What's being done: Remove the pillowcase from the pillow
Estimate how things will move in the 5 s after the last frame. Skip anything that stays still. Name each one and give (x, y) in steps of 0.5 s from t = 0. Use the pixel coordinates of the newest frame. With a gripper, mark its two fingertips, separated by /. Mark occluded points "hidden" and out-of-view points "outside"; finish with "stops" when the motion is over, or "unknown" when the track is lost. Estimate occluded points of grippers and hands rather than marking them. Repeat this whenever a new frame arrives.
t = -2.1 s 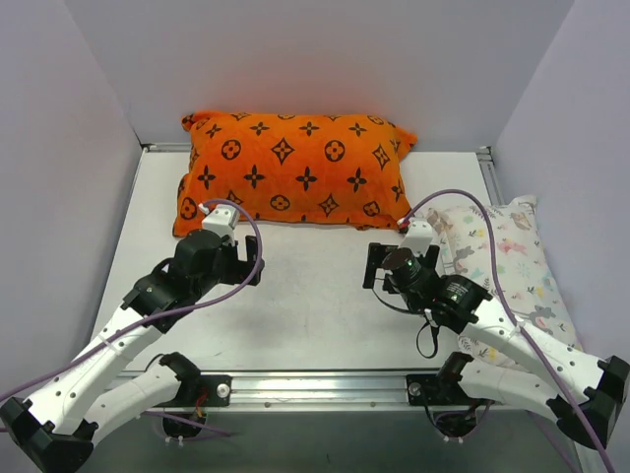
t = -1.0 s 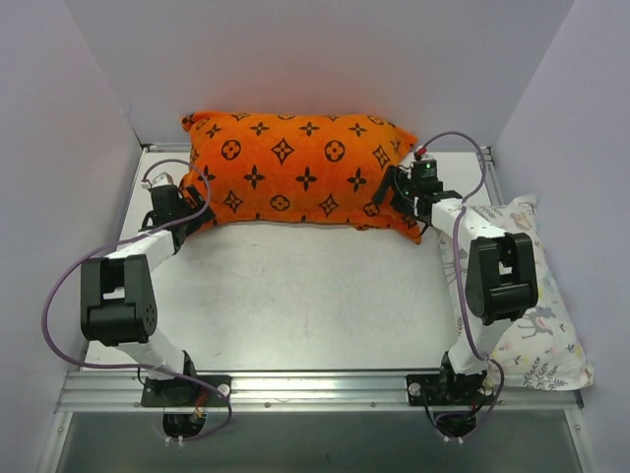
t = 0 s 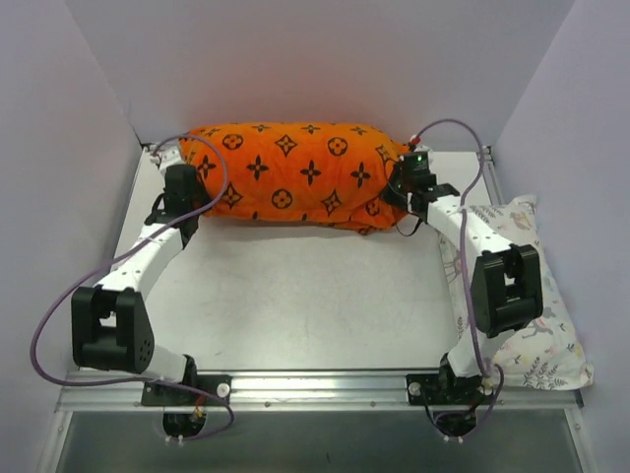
orange patterned pillowcase: (294, 174) (283, 237) (281, 239) (277, 241) (275, 242) (275, 242) (276, 241) (275, 241) (269, 239) (268, 239) (264, 237)
robot's left gripper: (204, 197)/(204, 197) (162, 168)/(162, 168) (205, 184)/(225, 176) (275, 181)/(312, 185) (336, 239)/(366, 253) (319, 225)/(319, 225) (281, 231)/(281, 231) (291, 235)/(291, 235) (282, 231)/(282, 231) (294, 238)/(294, 238) (302, 225)/(326, 231)
robot's right gripper: (380, 195)/(381, 195) (387, 190)/(389, 190) (362, 201)/(386, 210) (396, 156)/(425, 173) (375, 241)/(403, 254) (383, 251)/(383, 252) (391, 258)/(402, 263) (351, 242)/(385, 244) (413, 258)/(414, 258) (375, 265)/(375, 265) (365, 260)/(365, 261)

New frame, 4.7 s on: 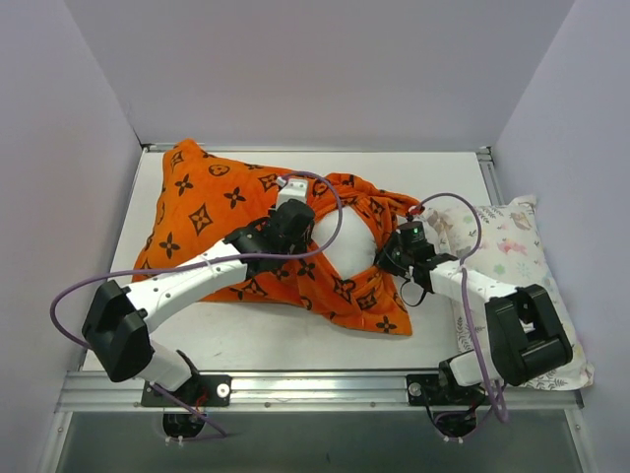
orange patterned pillowcase: (266, 237) (264, 236) (261, 235) (259, 233) (255, 228) (250, 223) (242, 224) (238, 225) (238, 227) (237, 233) (230, 232)
white pillow: (268, 236) (265, 234) (263, 233) (260, 232) (256, 228) (252, 224) (247, 228) (244, 231) (246, 234) (250, 241) (250, 241)
robot's left gripper: (290, 235)/(303, 236) (325, 227)/(355, 237) (325, 248)/(356, 256) (343, 240)/(343, 240) (336, 221)/(336, 221) (317, 197)/(317, 197) (303, 259)/(303, 259) (310, 255)/(310, 255) (310, 261)/(310, 261) (296, 275)/(296, 275) (301, 257)/(301, 257)
robot's right gripper: (371, 262)/(372, 262) (365, 260)/(366, 260) (368, 264)/(368, 264) (353, 266)/(359, 267) (367, 274)/(367, 274) (358, 263)/(358, 263) (350, 249)/(367, 255) (346, 250)/(374, 250) (372, 210)/(373, 210) (357, 217)/(359, 218) (344, 189)/(362, 203)

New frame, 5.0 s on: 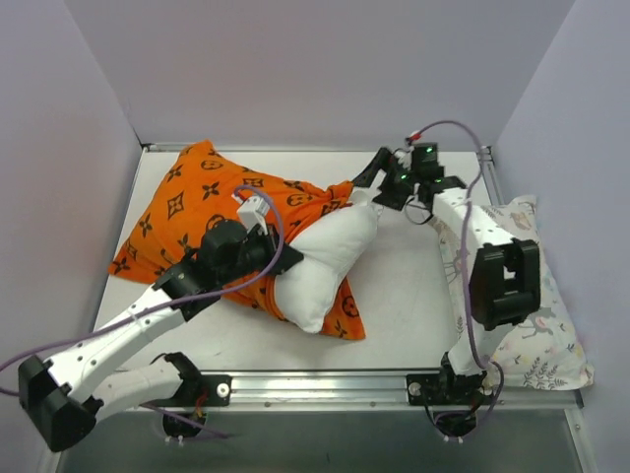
orange patterned pillowcase: (230, 233) (253, 236) (257, 236) (255, 235) (256, 236) (258, 240) (259, 243) (259, 242) (253, 239) (256, 238) (262, 241)
white pillow: (250, 241) (270, 239) (276, 237) (273, 237) (279, 236) (289, 233) (299, 230) (304, 228) (304, 226) (308, 224) (312, 225)
robot's left gripper: (303, 256)/(303, 256) (350, 237)/(350, 237) (346, 236)/(369, 236) (302, 233)/(332, 234) (312, 246)/(313, 246) (267, 209)/(267, 209) (245, 207)/(260, 204) (282, 266)/(313, 275) (273, 277)/(273, 277) (196, 279)/(196, 279) (220, 237)/(249, 228)
robot's right gripper: (352, 183)/(371, 198) (360, 232)/(386, 243) (354, 269)/(382, 275) (354, 270)/(380, 275) (348, 273)/(362, 277) (378, 245)/(379, 245) (388, 227)/(389, 228) (384, 218)/(385, 218) (386, 217)/(388, 217) (399, 204)/(401, 204) (400, 203)/(401, 203)

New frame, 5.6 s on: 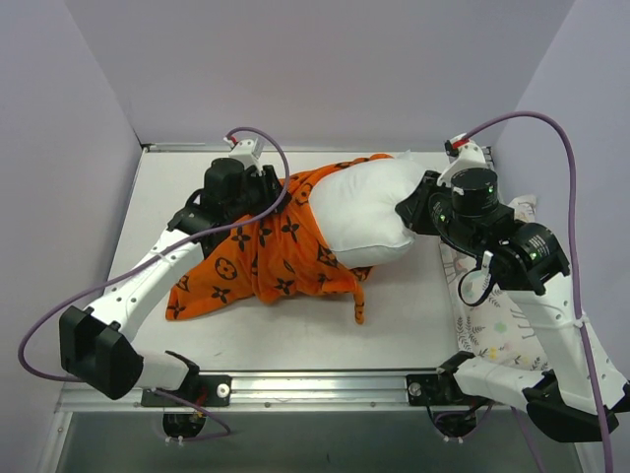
orange patterned pillowcase: (270, 244) (239, 242) (222, 238) (214, 233) (208, 230) (215, 229) (232, 222) (249, 243) (256, 260) (263, 256) (258, 251)
white pillow: (317, 226) (298, 226) (287, 231) (284, 234) (284, 231) (291, 225) (293, 219) (305, 247) (314, 274) stops
robot's left gripper: (275, 195)/(290, 195) (231, 189)/(231, 189) (218, 201)/(243, 195) (212, 257)/(247, 249) (215, 291)/(248, 279) (214, 273)/(246, 261) (232, 246)/(232, 246) (249, 177)/(249, 177) (271, 189)/(301, 189) (237, 206)/(271, 204) (255, 250)/(273, 248)
robot's right gripper: (396, 207)/(397, 207) (389, 209)/(390, 209) (380, 222)/(389, 221) (347, 287)/(378, 274) (351, 267)/(352, 267) (360, 248)/(362, 248) (366, 231)/(367, 230) (380, 221)/(381, 221) (368, 215)/(402, 221) (374, 262)/(405, 264) (343, 305)/(362, 303)

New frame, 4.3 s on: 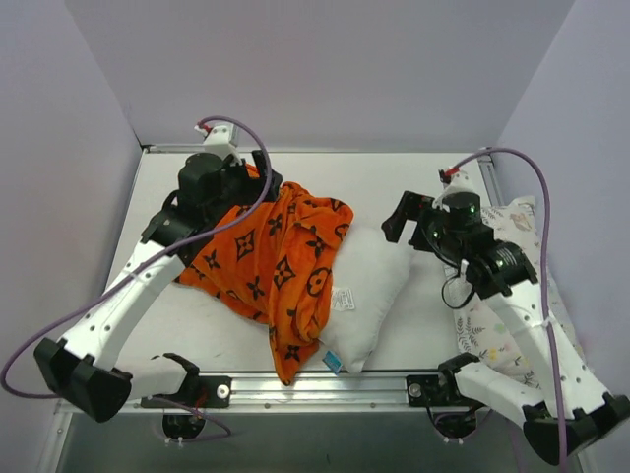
orange patterned pillowcase: (266, 257) (258, 253) (269, 247) (270, 245) (269, 245) (263, 243) (249, 238) (256, 241) (260, 244) (259, 240) (249, 228)
white pillow: (318, 275) (318, 277) (319, 267) (326, 262) (333, 259) (334, 254) (336, 247) (340, 256) (343, 262) (342, 262) (336, 257)
robot's left gripper: (248, 177)/(282, 176) (246, 254)/(277, 252) (243, 231)/(243, 231) (191, 227)/(191, 227) (226, 205)/(257, 202) (269, 216)/(270, 216) (214, 208)/(214, 208) (226, 215)/(240, 211) (227, 210)/(259, 207) (286, 261)/(321, 270) (262, 234)/(262, 234)
robot's right gripper: (382, 224)/(416, 230) (340, 312)/(371, 307) (372, 279)/(373, 279) (400, 262)/(401, 263) (406, 261)/(408, 261) (406, 256)/(407, 256) (405, 246)/(407, 246) (388, 243)/(421, 244) (343, 271)/(376, 261) (355, 262)/(356, 262) (346, 251)/(346, 251)

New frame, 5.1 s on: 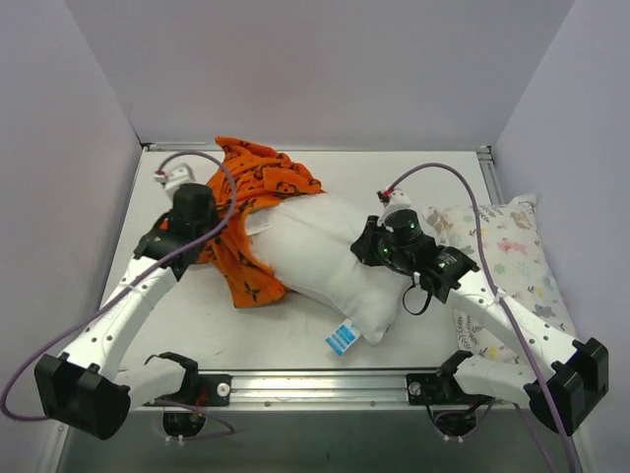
orange patterned pillowcase: (240, 219) (235, 227) (236, 228) (236, 230) (226, 232) (230, 218) (238, 198) (241, 184) (239, 187) (242, 241) (246, 283)
white pillow: (327, 254) (322, 253) (325, 252) (331, 249) (329, 240) (320, 234) (323, 223) (325, 217) (338, 227) (353, 257) (354, 276)
robot's left gripper: (219, 222)/(219, 222) (207, 238)/(207, 238) (211, 241)/(211, 241) (225, 231)/(225, 231) (204, 175)/(217, 172) (240, 184)/(273, 181) (230, 198)/(267, 198) (259, 231)/(265, 231) (236, 218)/(236, 218) (278, 219)/(278, 219) (262, 227)/(262, 227)
robot's right gripper: (353, 248)/(353, 248) (362, 246)/(366, 246) (314, 287)/(342, 260) (328, 256)/(329, 255) (317, 223)/(317, 223) (333, 209)/(333, 210) (337, 188)/(338, 188) (339, 190)/(340, 190) (351, 184)/(355, 187) (365, 154)/(396, 166) (328, 280)/(359, 263)

